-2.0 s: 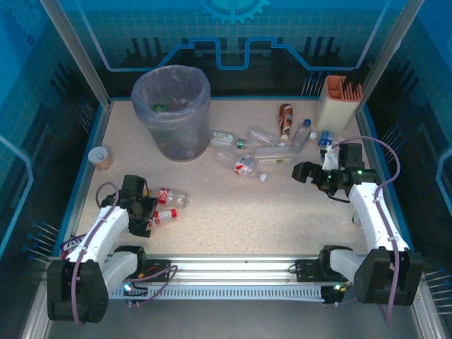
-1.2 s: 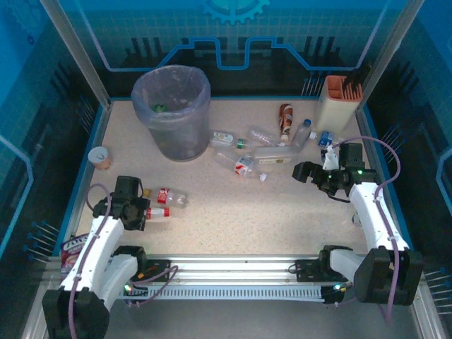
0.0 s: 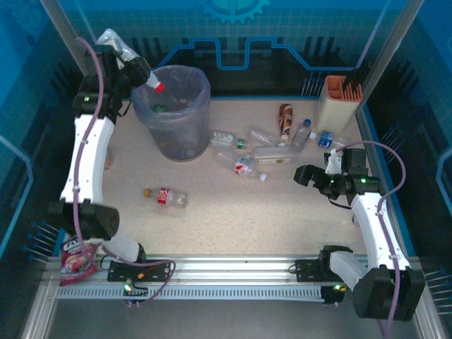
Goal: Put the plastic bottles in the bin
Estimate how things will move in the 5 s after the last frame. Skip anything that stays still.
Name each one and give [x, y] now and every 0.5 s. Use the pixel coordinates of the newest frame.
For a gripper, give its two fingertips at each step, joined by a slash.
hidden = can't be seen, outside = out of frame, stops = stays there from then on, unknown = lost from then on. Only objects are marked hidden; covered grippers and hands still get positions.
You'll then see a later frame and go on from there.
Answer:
clear bottle with red cap: [129, 59] [164, 87] [175, 112] [176, 120] stops
bottle with yellow cap and red label: [167, 197] [167, 197] [167, 197] [167, 197] [167, 197] [167, 197] [167, 197] [167, 197] [165, 196] [155, 189] [114, 133]
robot's left gripper: [132, 72]/[142, 66] [165, 98]/[176, 98] [165, 118]/[185, 119] [163, 109]/[187, 111] [131, 82]/[161, 80] [120, 169]/[140, 150] [161, 204]/[171, 181] [165, 205]/[170, 185] [164, 204]/[168, 189] [156, 198]/[161, 184] [114, 141]/[125, 128]

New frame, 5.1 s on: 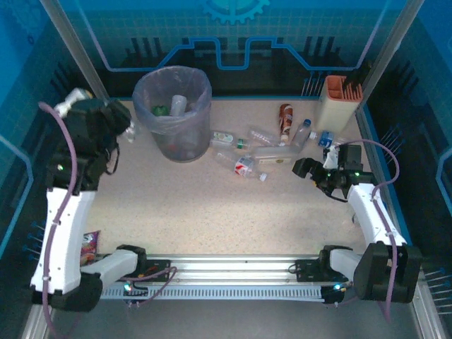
bottle with yellow cap and red label: [105, 121] [152, 85] [172, 99] [181, 112] [185, 119] [187, 123] [188, 126] stops
robot's left gripper: [106, 121]/[118, 109] [150, 75]/[165, 72] [175, 99]/[188, 99] [182, 122]/[195, 123] [176, 117]/[199, 118] [164, 92]/[191, 93] [148, 117]/[176, 114] [151, 128]/[177, 122] [139, 118]/[167, 111] [154, 117]/[181, 112] [154, 117]/[181, 112]
robot's right gripper: [294, 169]/[312, 181] [294, 171]/[311, 183] [295, 171]/[312, 183] [297, 163]/[314, 176] [320, 149]/[339, 165] [338, 146]/[344, 170] [343, 138]/[342, 161] [341, 139]/[339, 160] [342, 138]/[341, 152] [347, 136]/[347, 151] [338, 139]/[337, 159]

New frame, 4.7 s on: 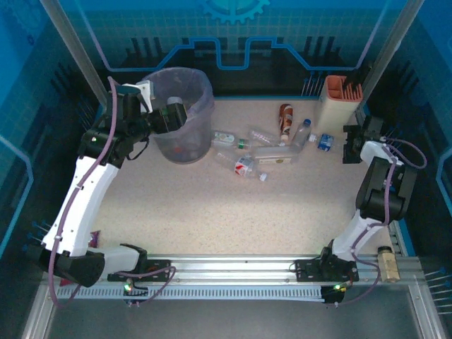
bottle with blue label and white cap: [331, 144] [331, 144] [326, 142] [295, 135] [252, 146] [245, 143] [237, 129] [192, 84] [174, 85] [178, 101] [181, 107]
robot's left gripper: [154, 117]/[181, 112] [154, 117]/[181, 112] [160, 118]/[187, 114] [205, 137]/[227, 141] [236, 154]/[254, 157] [243, 156]/[254, 156] [238, 142]/[250, 143] [188, 92]/[202, 90] [168, 97]/[183, 95] [171, 118]/[186, 117] [166, 119]/[190, 118]
robot's right gripper: [346, 133]/[345, 155] [338, 141]/[336, 156] [344, 134]/[344, 147] [290, 121]/[298, 128] [248, 133]/[254, 138] [241, 130]/[247, 136] [273, 115]/[283, 127] [293, 146]/[305, 161] [297, 152]/[311, 166] [299, 154]/[313, 169] [290, 163]/[304, 183]

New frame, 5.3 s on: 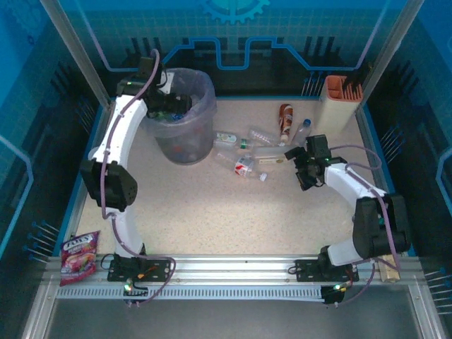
large clear square bottle: [272, 155] [271, 155] [270, 155] [272, 149] [275, 140] [265, 140] [251, 142] [228, 120] [200, 90] [171, 74] [172, 92]
robot's left gripper: [162, 108]/[187, 108] [148, 101]/[176, 104] [152, 137]/[181, 141] [167, 137]/[195, 141] [202, 134]/[226, 141] [235, 141]/[252, 149] [243, 142]/[256, 147] [241, 137]/[251, 140] [183, 75]/[195, 75] [165, 77]/[178, 76] [170, 100]/[181, 101]
robot's right gripper: [289, 159]/[299, 180] [288, 146]/[294, 168] [286, 147]/[289, 164] [292, 142]/[293, 156] [290, 126]/[298, 137] [260, 120]/[267, 123] [249, 120]/[254, 123] [249, 109]/[259, 114] [281, 125]/[299, 131] [283, 145]/[302, 150] [284, 150]/[304, 155]

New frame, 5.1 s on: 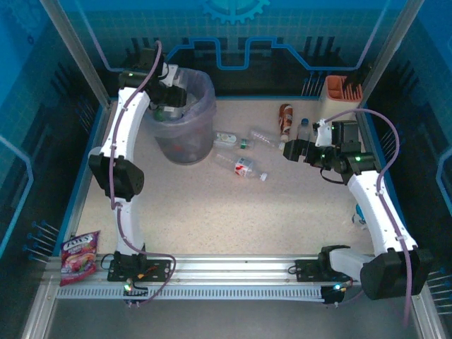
bottle with blue cap: [303, 136] [303, 136] [303, 136] [303, 136] [304, 132] [304, 129] [269, 133] [250, 134] [242, 133] [212, 108] [167, 66]
robot's left gripper: [170, 101]/[182, 102] [162, 103]/[186, 106] [148, 90]/[175, 93] [142, 89]/[170, 91] [145, 121]/[171, 115] [174, 133]/[196, 124] [211, 127]/[230, 119] [233, 134]/[252, 125] [237, 132]/[248, 127] [211, 98]/[221, 92] [163, 66]/[175, 60]
robot's right gripper: [286, 150]/[306, 155] [290, 151]/[313, 157] [297, 146]/[317, 152] [294, 139]/[312, 144] [296, 142]/[307, 146] [300, 137]/[309, 140] [272, 140]/[282, 139] [245, 153]/[253, 149] [242, 152]/[251, 148] [257, 140]/[277, 135] [268, 153]/[288, 151]

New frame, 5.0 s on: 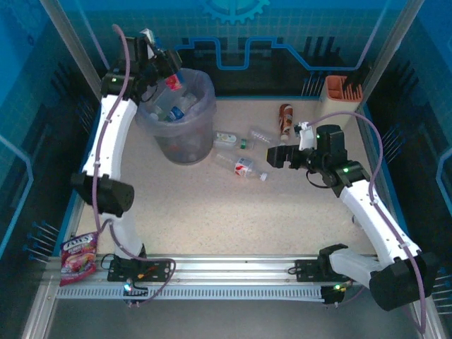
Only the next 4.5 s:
bottle with blue cap: [167, 66] [170, 96] [179, 99] [186, 103] stops
bottle with red and white label: [239, 165] [239, 165] [239, 165] [239, 165] [239, 165] [240, 166] [240, 168] [236, 174] [229, 182] [228, 182]
robot's left gripper: [163, 66]/[175, 60] [168, 95]/[180, 91] [168, 95]/[191, 92] [158, 88]/[184, 85] [143, 109]/[170, 104] [155, 168]/[171, 154] [170, 176]/[177, 158] [203, 183]/[210, 164] [221, 172]/[228, 156] [220, 162]/[226, 152]
robot's right gripper: [268, 153]/[288, 151] [276, 159]/[298, 160] [274, 161]/[295, 164] [277, 153]/[298, 158] [246, 165]/[263, 152] [246, 179]/[257, 162] [244, 179]/[250, 170] [241, 188]/[249, 180] [232, 196]/[240, 189] [231, 189]/[247, 177]

